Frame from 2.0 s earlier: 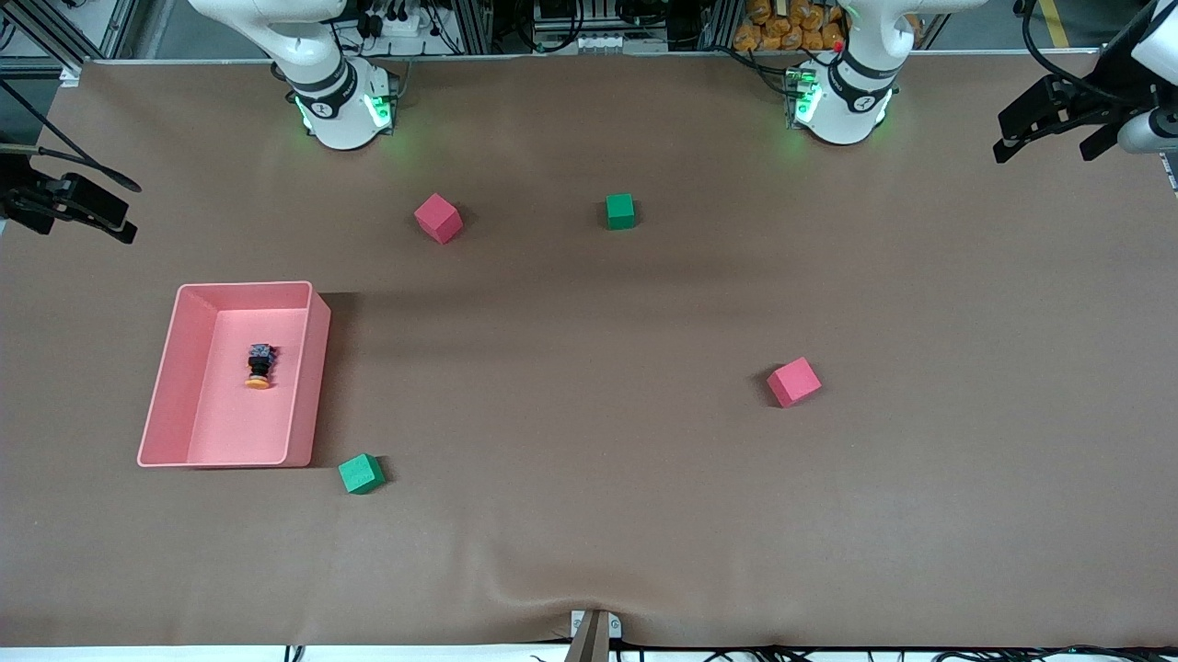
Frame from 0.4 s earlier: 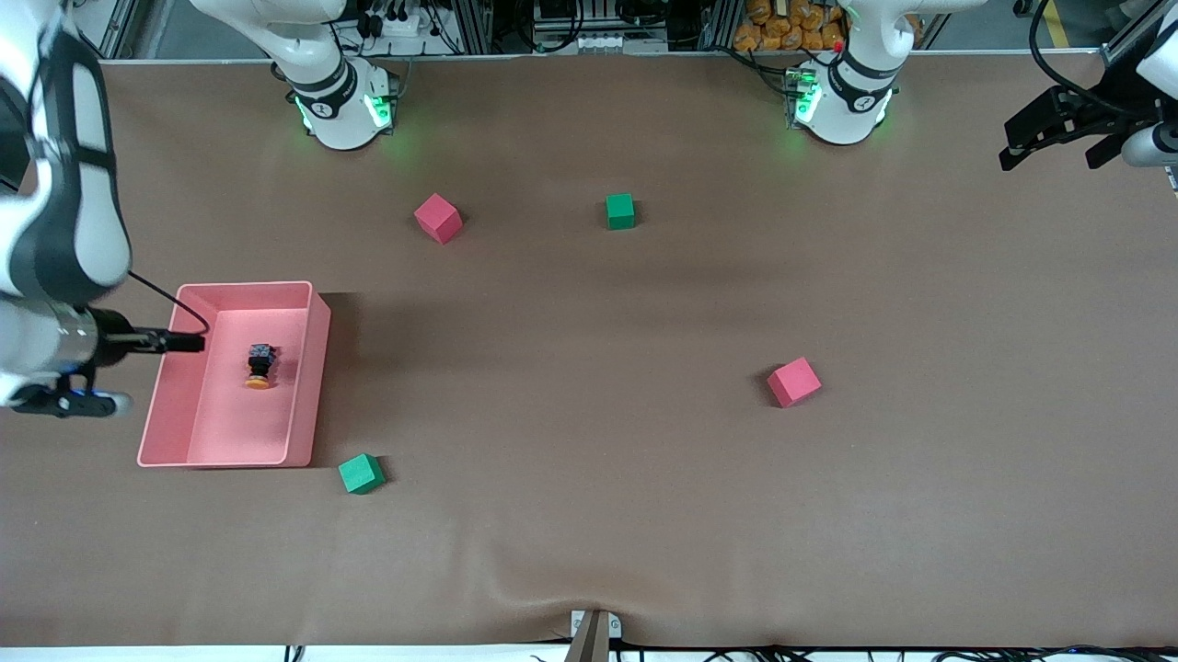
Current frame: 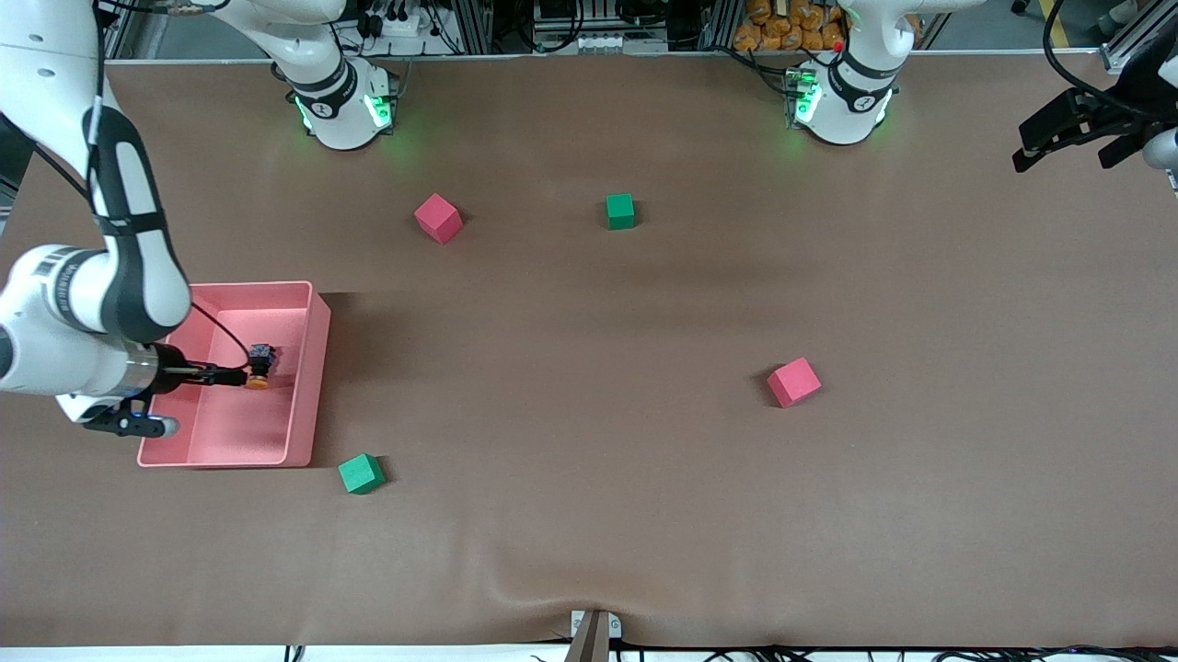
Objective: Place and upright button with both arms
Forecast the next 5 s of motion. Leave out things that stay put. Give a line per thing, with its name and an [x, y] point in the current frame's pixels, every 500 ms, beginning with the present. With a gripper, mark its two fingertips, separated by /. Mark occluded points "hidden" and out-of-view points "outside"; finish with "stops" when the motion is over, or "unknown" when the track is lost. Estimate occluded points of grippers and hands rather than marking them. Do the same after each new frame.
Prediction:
black push button with orange cap: [260, 364] [260, 364] [260, 364] [251, 365] [283, 368] [354, 371] [506, 377] [586, 368] [612, 352] stops
robot's left gripper: [1019, 166]/[1099, 161] [1017, 164]/[1097, 159] [1012, 160]/[1092, 156] [1002, 156]/[1083, 153] [1001, 156]/[1081, 153] [995, 154]/[1075, 152] [993, 152]/[1073, 150] [987, 152]/[1068, 151] [925, 173]/[1003, 179] [834, 247]/[900, 259] [752, 299]/[810, 311]
robot's right gripper: [193, 372]/[241, 378] [214, 377]/[260, 382] [234, 376]/[277, 380] [248, 379]/[266, 380] [220, 379]/[238, 379] [340, 386]/[360, 386] [507, 392]/[526, 393] [580, 378]/[597, 377] [605, 359]/[623, 358] [604, 357]/[629, 356] [547, 376]/[600, 380]

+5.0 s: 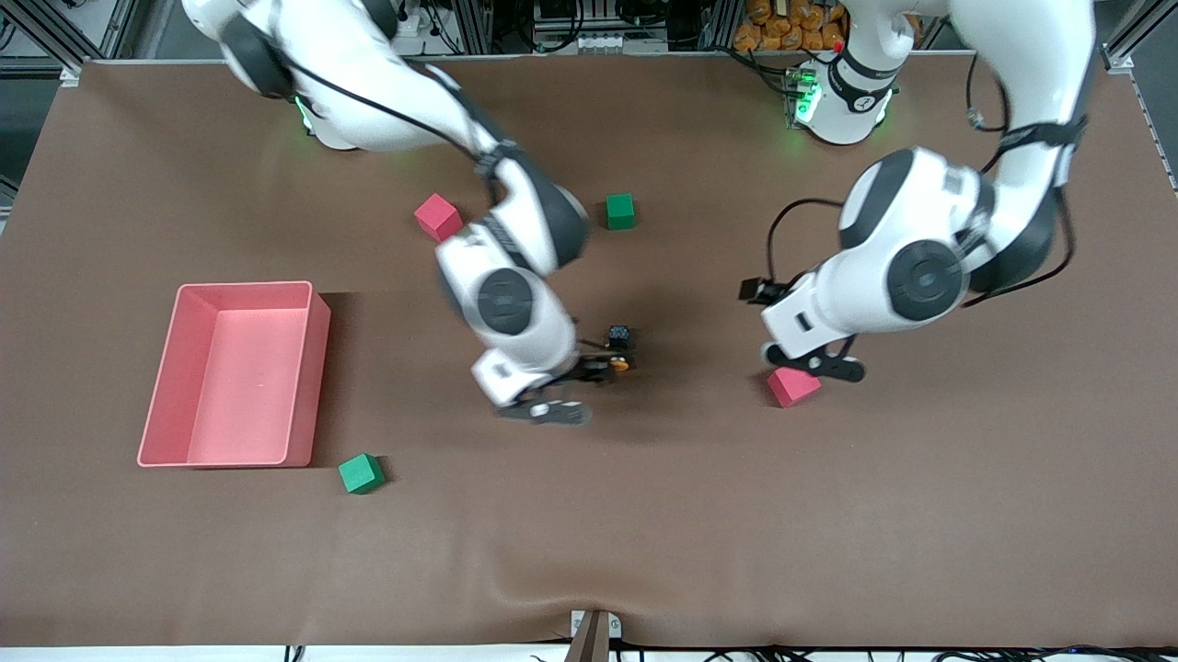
black push button with orange cap: [618, 348] [618, 348] hidden hidden hidden hidden hidden hidden [565, 371] [546, 375] [538, 377]
robot's left gripper: [752, 299]/[809, 312] [667, 338]/[720, 344] [608, 343]/[656, 346] [605, 340]/[646, 343] [595, 341]/[633, 342] [598, 342]/[629, 343] [603, 342]/[624, 342] [595, 352]/[617, 351] [563, 368]/[587, 366] [534, 372]/[557, 372] [529, 384]/[551, 386]
robot's right gripper: [546, 376]/[599, 381] [369, 365]/[427, 385] [162, 308]/[220, 333] [54, 234]/[117, 264] [81, 236]/[141, 258] [60, 232]/[133, 242] [34, 219]/[115, 227] [17, 227]/[100, 232] [21, 225]/[103, 230] [30, 226]/[110, 229] [33, 227]/[112, 230]

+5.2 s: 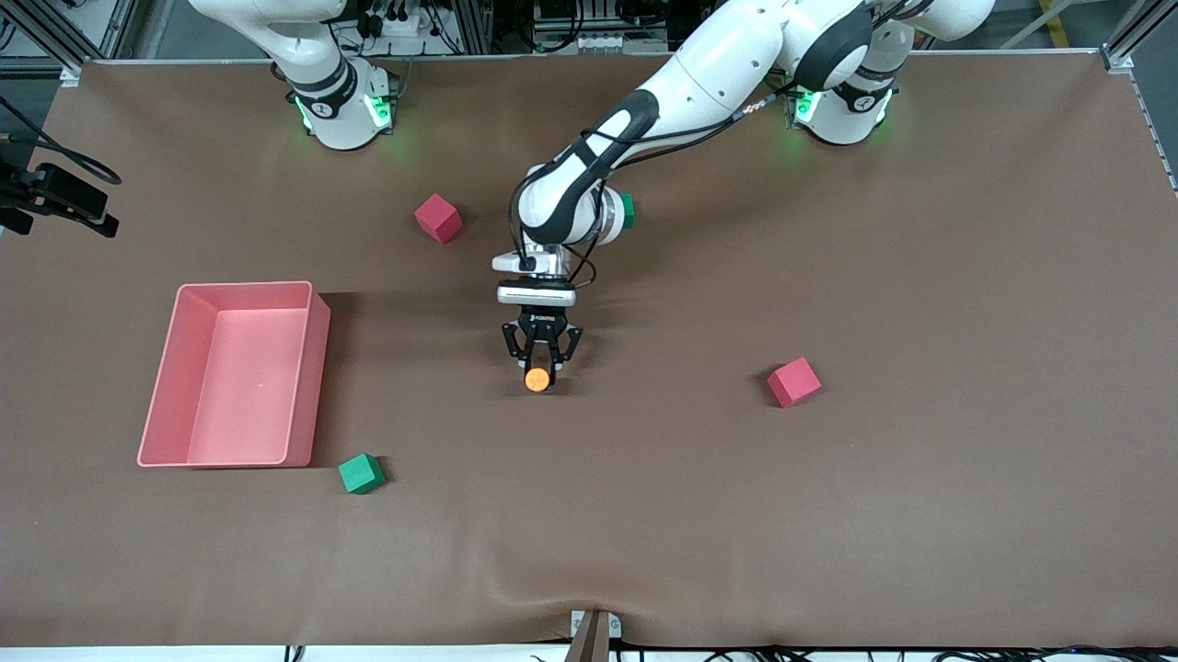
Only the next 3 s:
robot's left gripper: [529, 383]/[551, 384] [529, 381]/[561, 383] [503, 345]/[552, 336] [582, 292]/[640, 263] [847, 266]/[924, 245] [1003, 216]/[1085, 207] [1024, 205]/[1105, 198]

